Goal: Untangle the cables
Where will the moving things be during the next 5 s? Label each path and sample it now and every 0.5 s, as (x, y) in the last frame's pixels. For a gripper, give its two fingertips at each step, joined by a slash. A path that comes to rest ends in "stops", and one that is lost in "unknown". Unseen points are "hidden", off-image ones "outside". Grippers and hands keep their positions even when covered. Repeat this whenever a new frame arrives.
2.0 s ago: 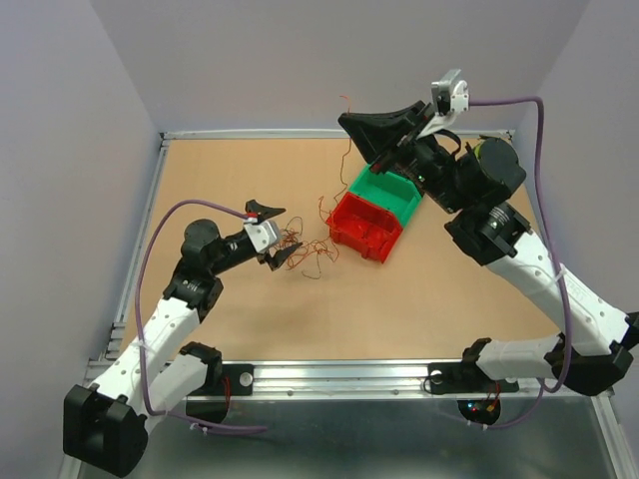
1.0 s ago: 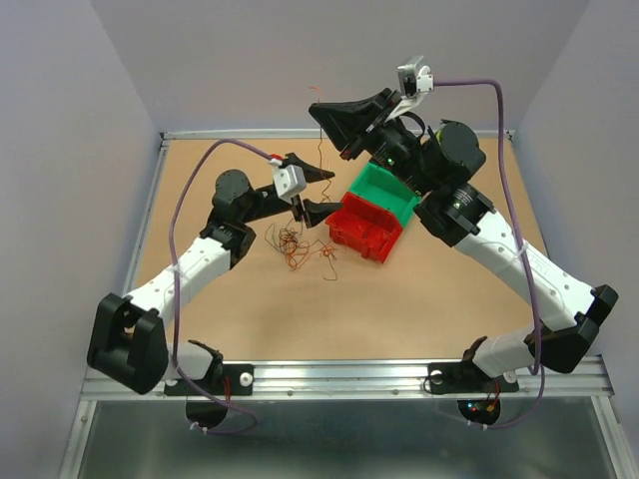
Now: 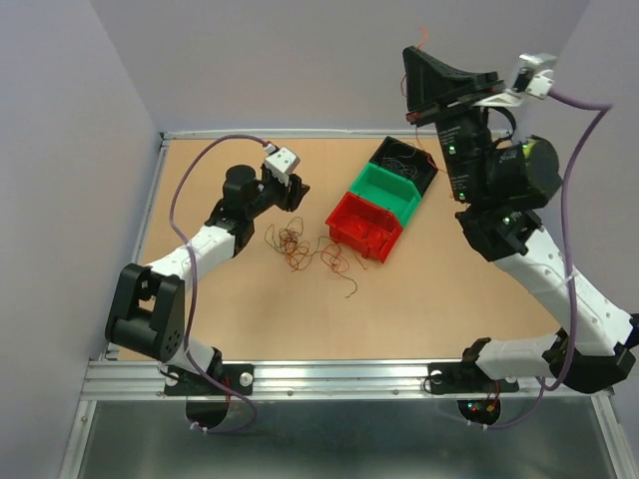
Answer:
orange cable: (423, 128) (380, 117) (401, 160) (382, 160) (382, 184) (382, 191) stops
robot's left gripper: (295, 176)/(309, 186) (289, 175)/(305, 189) (288, 174)/(305, 188) (288, 174)/(305, 188) (288, 174)/(305, 188) (287, 174)/(305, 188) (287, 173)/(307, 190) (292, 178)/(312, 200) (293, 200)/(310, 222) (298, 206)/(313, 230) (297, 208)/(312, 231)
robot's right gripper: (407, 44)/(407, 44) (398, 63)/(398, 63) (394, 98)/(394, 98) (384, 110)/(384, 110) (389, 153)/(389, 153) (379, 186)/(379, 186) (374, 189)/(385, 189) (359, 192)/(380, 187) (346, 267)/(362, 258) (335, 277)/(350, 267) (335, 271)/(337, 270)

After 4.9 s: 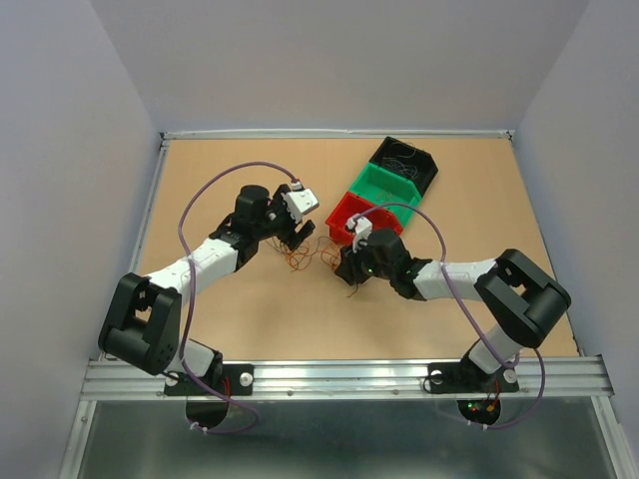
orange cable: (329, 256) (328, 260) (326, 270) (324, 277) (323, 277) (318, 266) (314, 256) (313, 257) (329, 257) (341, 222) (366, 192)
orange cable: (294, 246) (294, 246) (294, 249) (295, 252) (294, 251) (286, 245) (280, 241) (269, 238) (273, 240) (280, 237) (266, 221)
dark brown cable: (292, 238) (292, 238) (293, 242) (295, 246) (296, 244) (287, 236) (281, 232) (265, 221) (254, 217) (255, 217) (234, 209)
robot's left gripper: (297, 208)/(312, 231) (297, 208)/(312, 231) (299, 209)/(313, 233) (304, 227)/(313, 251) (314, 254)/(314, 254) (288, 212)/(288, 212) (288, 210)/(288, 210) (264, 197)/(264, 197) (233, 183)/(233, 183) (229, 181)/(229, 181) (194, 177)/(194, 177)
robot's right gripper: (333, 273)/(340, 268) (330, 270)/(330, 270) (333, 270)/(333, 270) (329, 272)/(339, 261) (331, 275)/(342, 263) (329, 286)/(343, 272) (311, 284)/(328, 266) (324, 269)/(324, 269) (358, 256)/(358, 256) (375, 221)/(375, 221) (435, 166)/(435, 166)

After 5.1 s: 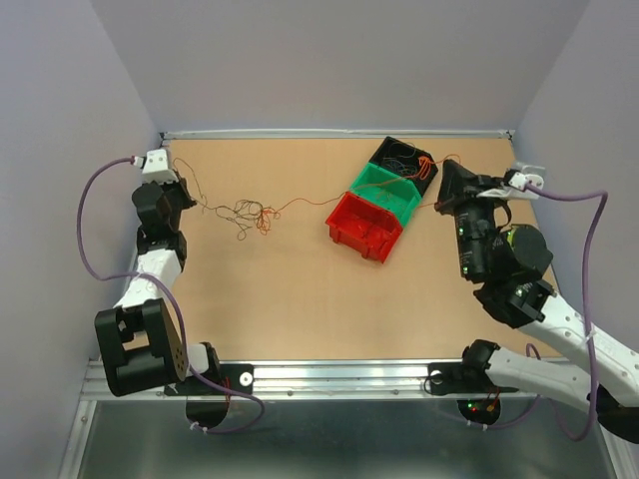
orange cable: (374, 185) (379, 181) (385, 183) (369, 189) (354, 185) (355, 182) (344, 190) (325, 205) (313, 222) (313, 253) (316, 239)
orange cable: (262, 217) (265, 227) (284, 233) (332, 242) (328, 242) (322, 239) (316, 221) (312, 217) (308, 231) (312, 256) (308, 252)
dark brown cable: (228, 207) (233, 211) (257, 219) (311, 239) (314, 243) (310, 243) (308, 229) (310, 227) (310, 238) (310, 260) (308, 254)
robot's left gripper: (183, 179)/(183, 179) (152, 186)/(152, 186) (194, 176)/(214, 180) (246, 178)/(272, 200) (332, 187)/(345, 221) (360, 208)/(360, 208) (348, 142)/(348, 142) (340, 144)/(340, 144) (335, 164)/(335, 164) (341, 176)/(341, 176) (339, 177)/(339, 177)
robot's right gripper: (443, 157)/(443, 157) (485, 139)/(485, 139) (454, 141)/(454, 141) (375, 152)/(375, 152) (361, 148)/(361, 148) (366, 141)/(366, 141) (352, 203)/(354, 201) (336, 225)/(345, 197) (338, 225)/(347, 201) (303, 232)/(308, 204) (288, 218)/(290, 210)

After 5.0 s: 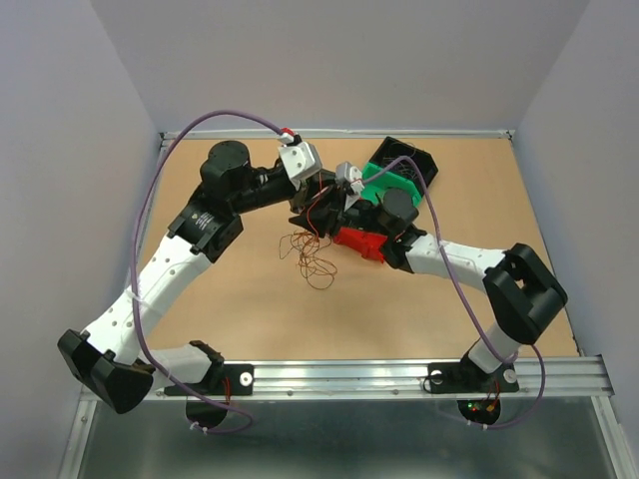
orange cable: (316, 239) (296, 226) (274, 226) (311, 239) (321, 246) (323, 250) (322, 256) (325, 255) (331, 240) (349, 217) (364, 187)
orange cable: (309, 252) (289, 250) (264, 249) stops
dark brown cable: (309, 254) (294, 255) (277, 253) (279, 255) stops
robot's left gripper: (339, 177)/(339, 177) (284, 93)/(284, 93) (300, 125)/(300, 125) (321, 171)/(321, 171) (337, 188)/(337, 188) (340, 199)/(340, 199) (342, 208)/(342, 208) (343, 209)/(343, 209) (327, 199)/(327, 199) (316, 184)/(328, 199) (302, 177)/(318, 201)
robot's right gripper: (288, 218)/(290, 210) (285, 258)/(286, 254) (298, 266)/(309, 240) (328, 261)/(344, 232) (335, 270)/(353, 241) (322, 260)/(340, 229) (309, 246)/(328, 217) (313, 241)/(313, 241) (324, 241)/(324, 241) (337, 179)/(337, 179) (343, 171)/(343, 171)

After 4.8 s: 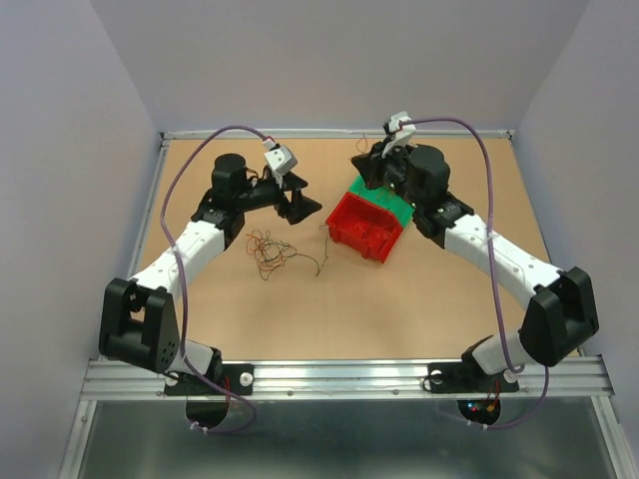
orange cable: (365, 190) (361, 184) (384, 158) (385, 171) (385, 184) (384, 188) (381, 186) (383, 187) stops
robot's left gripper: (308, 184)/(322, 205) (292, 173)/(311, 196) (290, 172)/(310, 195) (289, 170)/(309, 193) (289, 171)/(309, 194) (289, 171)/(309, 194) (289, 171)/(310, 195) (290, 172)/(310, 196) (289, 171)/(309, 195) (286, 169)/(308, 192) (273, 174)/(299, 198)
robot's right gripper: (349, 160)/(349, 160) (349, 150)/(349, 150) (375, 118)/(375, 118) (380, 147)/(380, 147) (382, 181)/(382, 181) (378, 194)/(378, 194) (372, 181)/(372, 181) (378, 192)/(378, 192) (382, 192)/(386, 192) (380, 173)/(394, 176) (339, 219)/(360, 212)

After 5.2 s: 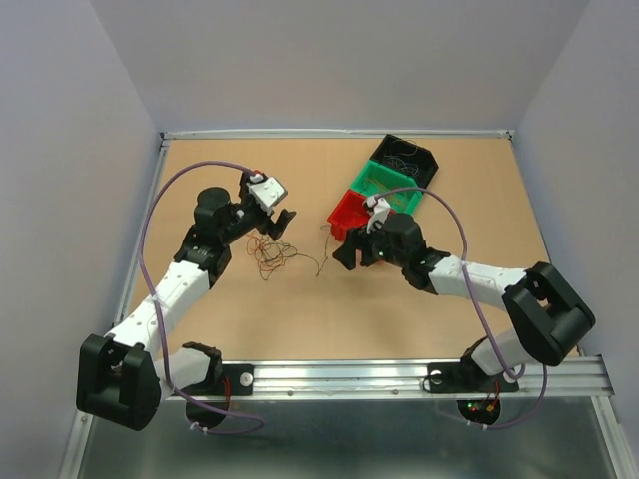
orange cable: (266, 251) (266, 251) (266, 251) (268, 251) (276, 252) (289, 257) (286, 260) (266, 200) (231, 124) (298, 182) (336, 255)
dark brown cable: (284, 255) (284, 255) (284, 255) (283, 253) (289, 252) (297, 257) (293, 272) stops
robot's left gripper: (272, 187)/(295, 212) (274, 222)/(290, 247) (283, 245)/(292, 262) (282, 254)/(282, 254) (290, 254)/(290, 254) (296, 262)/(296, 262) (297, 246)/(297, 246) (254, 147)/(254, 147) (219, 98)/(219, 98) (296, 175)/(296, 175) (341, 231)/(341, 231)
robot's right gripper: (332, 253)/(351, 244) (325, 248)/(344, 239) (332, 249)/(353, 240) (334, 249)/(355, 240) (326, 255)/(344, 243) (306, 266)/(321, 251) (290, 262)/(290, 262) (291, 258)/(291, 258) (289, 268)/(299, 254) (312, 270)/(325, 250) (330, 272)/(346, 252)

